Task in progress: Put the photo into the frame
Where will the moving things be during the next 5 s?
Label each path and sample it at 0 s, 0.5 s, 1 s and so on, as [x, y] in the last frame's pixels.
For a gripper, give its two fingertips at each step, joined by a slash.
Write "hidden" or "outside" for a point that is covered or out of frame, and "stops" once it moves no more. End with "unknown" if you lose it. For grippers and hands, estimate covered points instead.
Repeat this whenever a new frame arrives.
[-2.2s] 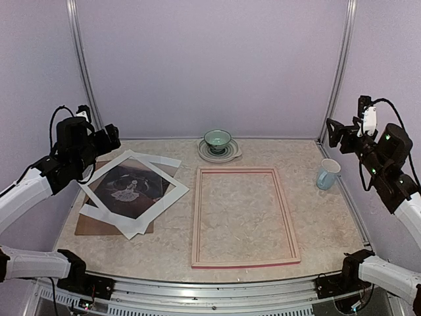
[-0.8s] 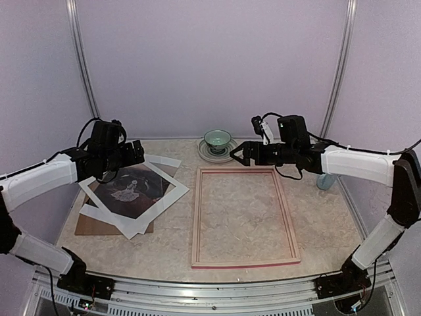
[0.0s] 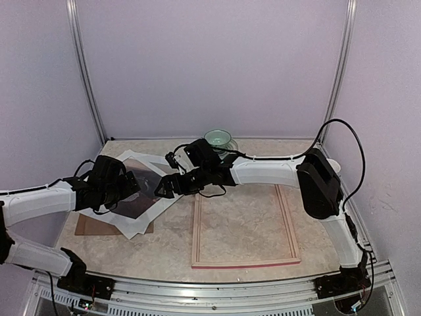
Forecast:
clear acrylic sheet: [130, 190] [130, 190] [130, 190] [130, 190] [130, 190] [130, 190] [130, 189] [135, 188] [142, 187] [158, 191] [180, 196]
robot's left gripper: [116, 195]/[137, 182] [117, 207]/[133, 192] [117, 214]/[133, 198] [117, 218]/[132, 202] [120, 215]/[134, 200] [121, 214]/[135, 199] [122, 215]/[135, 199] [120, 211]/[134, 195] [115, 198]/[129, 182] [115, 199]/[130, 183] [119, 199]/[133, 182]
robot's right gripper: [155, 193]/[174, 191] [155, 202]/[173, 205] [152, 204]/[170, 210] [150, 207]/[168, 215] [147, 205]/[164, 217] [147, 206]/[161, 217] [157, 216]/[159, 218] [161, 214]/[161, 214] [170, 203]/[170, 203] [189, 210]/[189, 210] [216, 221]/[216, 221]

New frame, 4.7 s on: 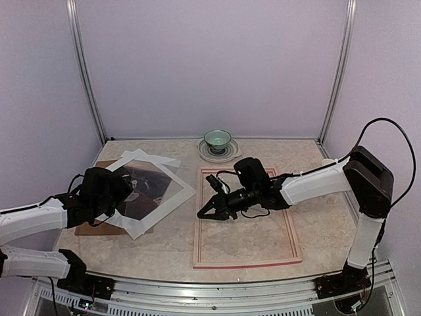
clear acrylic sheet: [166, 194] [189, 198] [209, 201] [220, 206] [227, 210] [226, 211] [223, 210] [221, 210] stops
robot's left gripper: [116, 199]/[130, 183] [122, 200]/[136, 184] [134, 194]/[149, 178] [145, 196]/[162, 182] [159, 205]/[177, 193] [169, 205]/[186, 195] [172, 202]/[188, 193] [172, 203]/[187, 194] [173, 206]/[185, 199] [170, 210]/[181, 205] [173, 209]/[183, 205]
robot's right gripper: [198, 215]/[198, 215] [226, 222]/[226, 222] [248, 227]/[248, 227] [261, 234]/[261, 234] [268, 240]/[268, 240] [267, 240]/[267, 240] [263, 241]/[266, 242] [259, 240]/[266, 241] [257, 238]/[264, 240] [253, 233]/[261, 235] [253, 229]/[262, 232]

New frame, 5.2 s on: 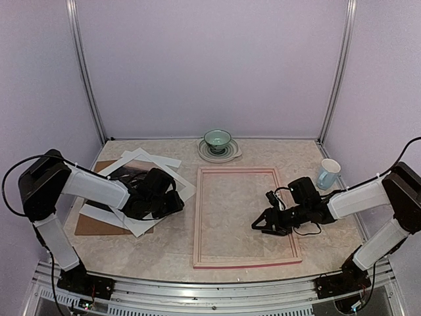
clear acrylic sheet: [219, 210] [218, 208] [218, 204] [218, 202] [219, 201] [222, 203] [227, 206] [234, 209] [239, 211] [242, 212] [243, 212]
robot's right gripper: [253, 226]/[261, 230] [249, 218]/[258, 224] [247, 209]/[254, 215] [246, 203]/[254, 209] [247, 199]/[252, 205] [247, 197]/[248, 199] [254, 202]/[254, 202] [262, 205]/[262, 205] [269, 211]/[269, 211] [271, 211]/[271, 211] [274, 210]/[274, 210]

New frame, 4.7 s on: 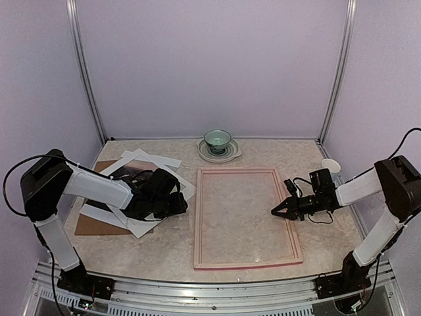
robot's right gripper: [272, 212]/[272, 212] [274, 209]/[274, 209] [277, 210]/[277, 210] [278, 212]/[278, 212] [278, 210]/[278, 210] [277, 207]/[277, 207] [277, 202]/[277, 202] [277, 197]/[277, 197] [278, 204]/[278, 204] stops

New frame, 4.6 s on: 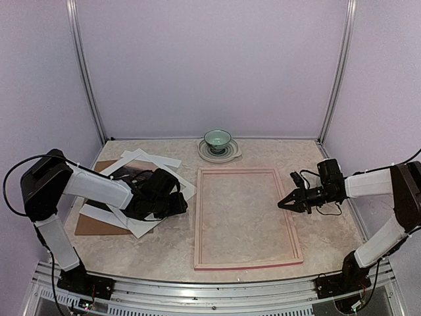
robot's right gripper: [279, 205]/[279, 205] [279, 205]/[279, 205] [280, 207]/[280, 207] [279, 207]/[279, 207] [277, 207]/[279, 210] [277, 206]/[283, 211] [279, 207]/[286, 210] [282, 209]/[290, 212] [277, 204]/[286, 206] [271, 207]/[281, 208] [270, 206]/[282, 205]

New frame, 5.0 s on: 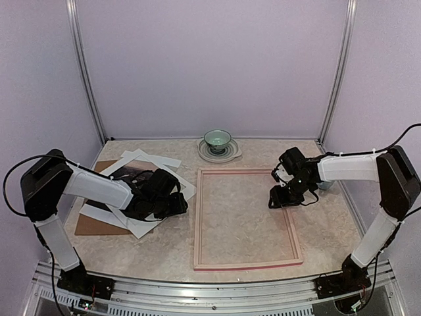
robot's left gripper: [174, 209]/[187, 206] [174, 209]/[187, 206] [174, 209]/[187, 206] [174, 209]/[187, 206] [173, 210]/[189, 206] [165, 200]/[189, 196] [161, 183]/[187, 184] [166, 183]/[188, 191] [163, 178]/[184, 185] [146, 161]/[168, 163] [133, 160]/[157, 156]
robot's right gripper: [270, 206]/[282, 205] [272, 206]/[284, 204] [266, 209]/[278, 207] [262, 177]/[278, 175] [254, 179]/[275, 178] [263, 185]/[285, 183] [251, 181]/[270, 181] [248, 182]/[267, 181] [244, 160]/[262, 157] [239, 172]/[255, 171] [171, 156]/[189, 162]

